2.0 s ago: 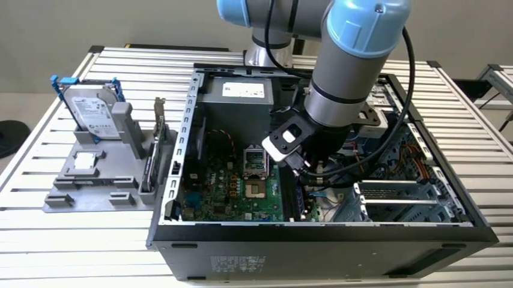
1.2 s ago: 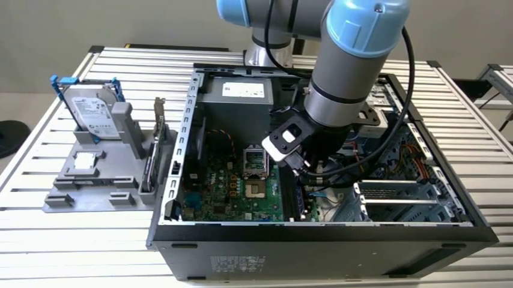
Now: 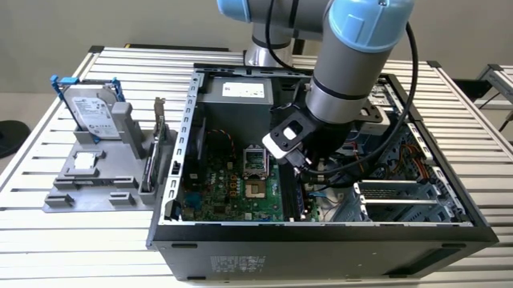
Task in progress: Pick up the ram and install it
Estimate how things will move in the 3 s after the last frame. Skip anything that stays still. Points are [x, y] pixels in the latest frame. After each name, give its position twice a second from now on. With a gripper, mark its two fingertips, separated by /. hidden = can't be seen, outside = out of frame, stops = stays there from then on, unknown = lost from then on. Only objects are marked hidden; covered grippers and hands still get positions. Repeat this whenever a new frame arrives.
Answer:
gripper: [302, 179]/[302, 179] [304, 173]/[304, 173] [307, 166]/[307, 166] [308, 161]/[308, 161] [310, 156]/[310, 156] [311, 151]/[311, 151] [311, 150]/[311, 150]

